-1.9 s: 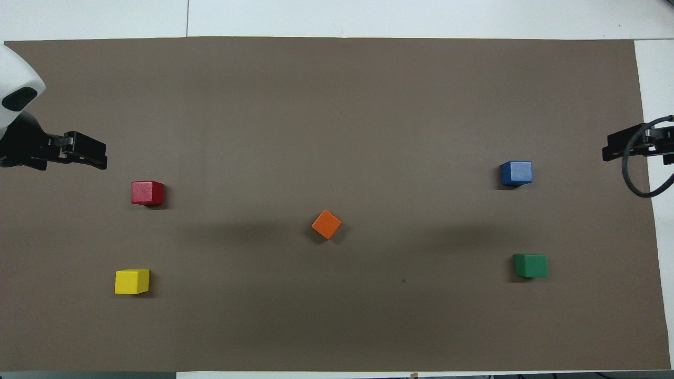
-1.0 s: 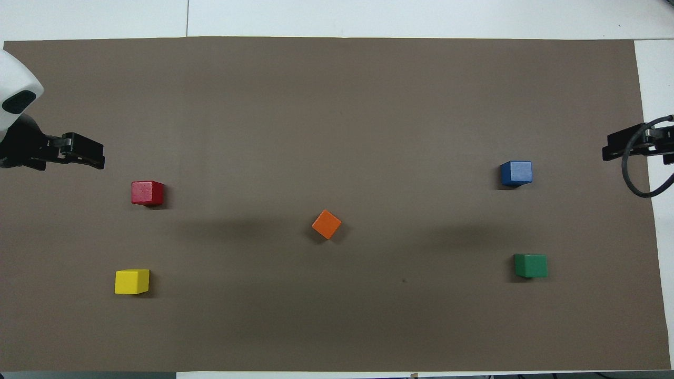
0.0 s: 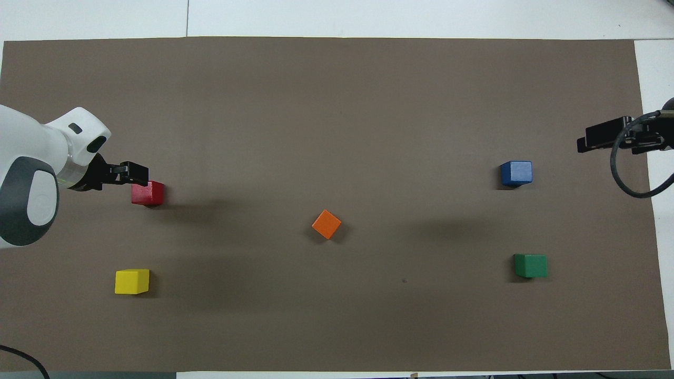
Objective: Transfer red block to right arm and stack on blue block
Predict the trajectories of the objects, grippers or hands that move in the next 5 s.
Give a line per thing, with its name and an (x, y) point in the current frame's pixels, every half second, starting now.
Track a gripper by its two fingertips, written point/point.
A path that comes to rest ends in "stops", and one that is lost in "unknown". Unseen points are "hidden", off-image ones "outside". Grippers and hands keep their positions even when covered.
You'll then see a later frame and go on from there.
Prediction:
red block: (147, 194) (147, 194) (147, 194) (147, 194) (148, 194) (148, 195) (148, 194) (202, 197) (293, 188) (339, 183) (365, 182)
robot's left gripper: (143, 180)/(101, 184) (152, 184)/(112, 188) (154, 181)/(115, 186) (165, 186)/(128, 190) (163, 189)/(135, 192) (157, 190)/(136, 195) (156, 182)/(135, 197) (211, 182)/(200, 210) (297, 172)/(295, 204) (344, 167)/(350, 197) (365, 167)/(376, 196)
robot's right gripper: (632, 147)/(581, 145) (568, 149)/(536, 139) (532, 147)/(523, 132) (499, 172)/(516, 163) (468, 191)/(498, 179) (444, 190)/(476, 177) (431, 190)/(463, 176) (410, 181)/(440, 166) (392, 180)/(418, 165) (387, 178)/(411, 163) (375, 180)/(398, 164)

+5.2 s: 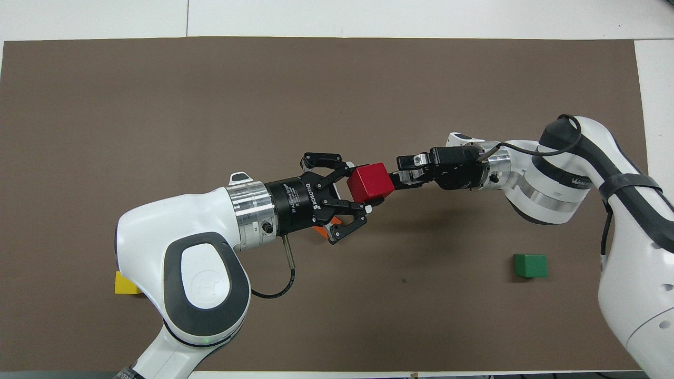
red block: (371, 183) (375, 186) (379, 191) (380, 194) (371, 185) (366, 177) (371, 174) (373, 173) (373, 169) (375, 152) (400, 123)
robot's left gripper: (368, 168)/(380, 196) (374, 172)/(386, 200) (379, 174)/(389, 204) (380, 178)/(389, 208) (368, 168)/(377, 197) (364, 158)/(374, 187) (370, 157)/(381, 186) (371, 157)/(381, 185) (363, 148)/(382, 198) (333, 130)/(351, 180) (271, 140)/(273, 191)
robot's right gripper: (375, 179)/(398, 163) (366, 178)/(386, 164) (362, 179)/(382, 165) (363, 177)/(383, 163) (366, 174)/(386, 160) (366, 173)/(386, 159) (365, 169)/(377, 160) (365, 169)/(377, 160) (366, 166)/(377, 157) (366, 150)/(375, 140) (400, 118)/(394, 107)

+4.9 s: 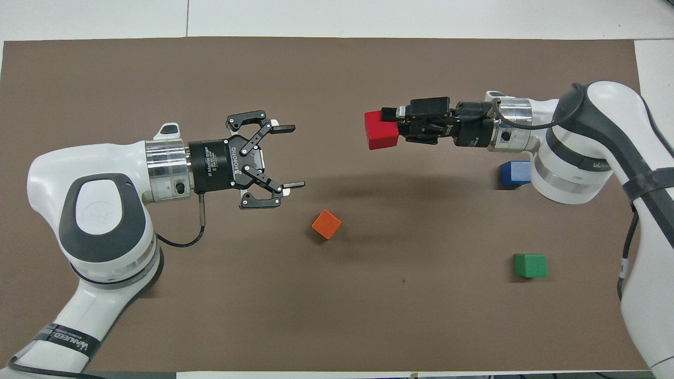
red block: (381, 130) (449, 113) (502, 118) (529, 136) (533, 157) (528, 167) stops
robot's left gripper: (291, 129)/(301, 180) (220, 167)/(204, 211) (177, 177)/(139, 205) (137, 182)/(87, 197) (119, 200)/(64, 211) (112, 183)/(58, 191) (113, 184)/(56, 190) stops
robot's right gripper: (383, 126)/(382, 114) (458, 104)/(443, 96) (530, 108)/(508, 106) (548, 128)/(525, 122) (548, 148)/(525, 143) (542, 157)/(518, 153) (547, 161)/(523, 159) (547, 155)/(523, 153) (544, 156)/(520, 155) stops

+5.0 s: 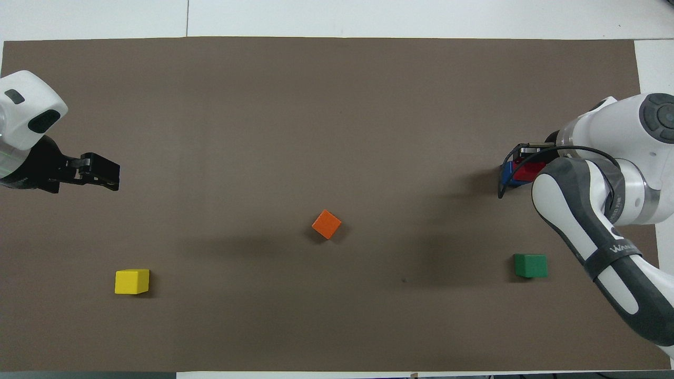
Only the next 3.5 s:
robot's right gripper: (543, 159)/(519, 157) (543, 159)/(518, 157) (552, 160)/(513, 158) (558, 153)/(517, 151) (592, 152)/(543, 150) (635, 172)/(578, 169) (649, 167)/(592, 164) (649, 166)/(592, 163)

